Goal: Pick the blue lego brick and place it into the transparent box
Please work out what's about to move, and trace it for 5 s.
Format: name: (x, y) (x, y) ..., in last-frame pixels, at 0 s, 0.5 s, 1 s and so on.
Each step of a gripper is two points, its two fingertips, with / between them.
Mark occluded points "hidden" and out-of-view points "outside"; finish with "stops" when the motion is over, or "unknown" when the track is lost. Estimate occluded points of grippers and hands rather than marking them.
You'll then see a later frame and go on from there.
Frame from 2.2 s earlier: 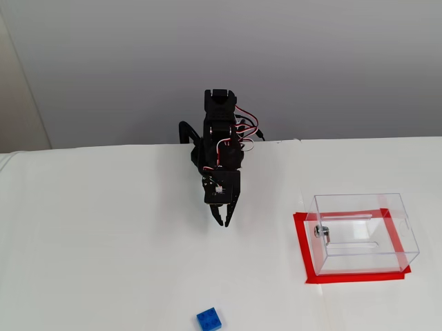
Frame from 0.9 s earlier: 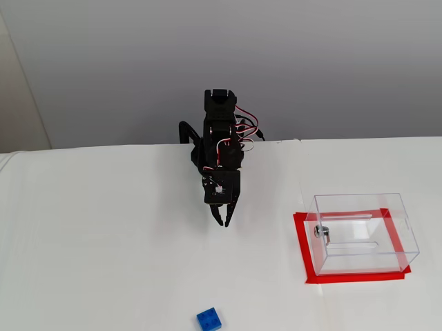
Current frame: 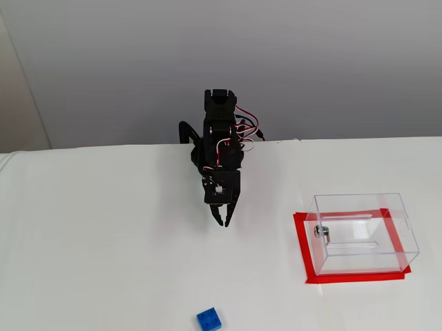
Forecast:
gripper: (224, 225)/(224, 225) (224, 225)/(224, 225) (224, 225)/(224, 225) (224, 225)/(224, 225) (224, 225)/(224, 225) (224, 225)/(224, 225) (229, 222)/(229, 222) (219, 220)/(219, 220) (213, 235)/(213, 235) (231, 249)/(231, 249) (232, 254)/(232, 254)

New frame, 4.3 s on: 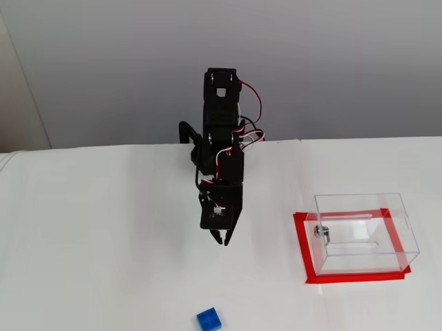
gripper: (227, 246)/(226, 246) (231, 254)/(231, 254) (233, 263)/(233, 263) (223, 272)/(223, 272) (198, 277)/(198, 277) (190, 277)/(190, 277) (187, 299)/(170, 299) (216, 302)/(199, 304) (219, 304)/(193, 306) (216, 312)/(190, 314) (217, 317)/(192, 319)

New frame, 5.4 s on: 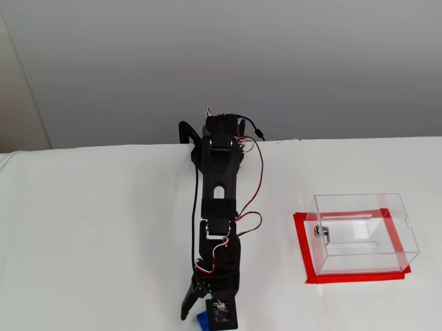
blue lego brick: (209, 320) (208, 321) (208, 321) (214, 319) (220, 317) (228, 292) (237, 252) (274, 227) (317, 205) (340, 207) (363, 208)
gripper: (219, 318)/(194, 321) (219, 322)/(194, 325) (219, 324)/(194, 327) (219, 324)/(207, 325) (226, 321)/(214, 322) (237, 308)/(224, 310) (245, 269)/(232, 270) (260, 240)/(246, 242) (325, 221)/(314, 227) (374, 201)/(369, 209) (382, 210)/(378, 218)

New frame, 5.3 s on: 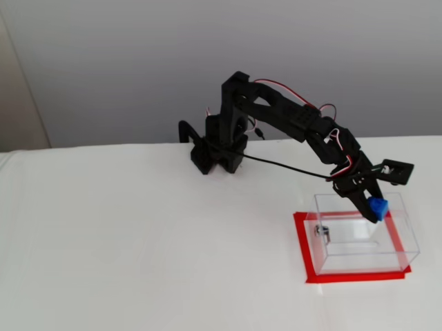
blue lego brick: (376, 208) (363, 219) (349, 230) (338, 239) stops
gripper: (381, 213)/(378, 221) (382, 213)/(377, 221) (382, 213)/(374, 228) (382, 213)/(374, 228) (381, 214)/(377, 221) (347, 217)/(347, 217) (291, 211)/(291, 211) (236, 214)/(236, 214) (221, 211)/(221, 211) (218, 225)/(218, 225) (219, 228)/(219, 228)

